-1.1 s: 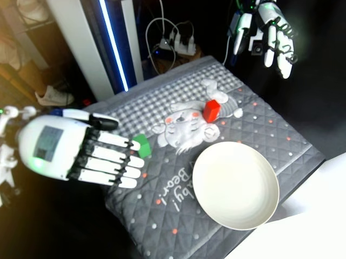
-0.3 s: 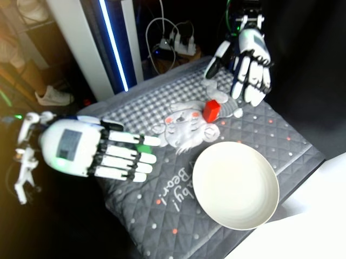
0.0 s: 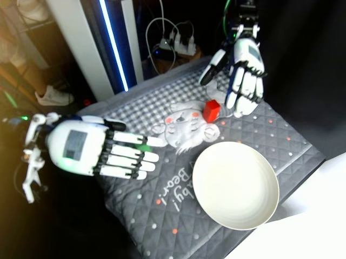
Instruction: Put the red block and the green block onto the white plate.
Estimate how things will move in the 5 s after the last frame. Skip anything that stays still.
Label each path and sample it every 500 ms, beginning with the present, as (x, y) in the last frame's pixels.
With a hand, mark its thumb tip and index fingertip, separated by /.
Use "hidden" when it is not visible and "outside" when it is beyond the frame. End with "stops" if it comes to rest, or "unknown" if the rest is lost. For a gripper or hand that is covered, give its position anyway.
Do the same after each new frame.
red block: (211, 111) (211, 111) (211, 111) (206, 111) (193, 109) (195, 109) (199, 109) (221, 116) (253, 128) (258, 170) (264, 178)
green block: (142, 146) (142, 146) (141, 145) (141, 144) (142, 143) (141, 143) (139, 144) (174, 149) (231, 158) (238, 179) (244, 165)
left robot hand: (125, 127)/(163, 142) (129, 129)/(163, 148) (134, 133)/(161, 152) (136, 135)/(157, 152) (135, 137)/(155, 151) (133, 138)/(154, 150) (132, 138)/(153, 150) (166, 144)/(189, 154) (224, 153)/(251, 162) (231, 169)/(264, 189) (216, 127)/(274, 154)
right robot hand: (202, 84)/(229, 107) (203, 94)/(223, 117) (210, 100)/(222, 118) (214, 101)/(222, 118) (210, 98)/(219, 115) (206, 99)/(212, 115) (201, 101)/(204, 115) (216, 108)/(224, 123) (244, 119)/(263, 135) (246, 159)/(267, 179) (240, 135)/(287, 168)

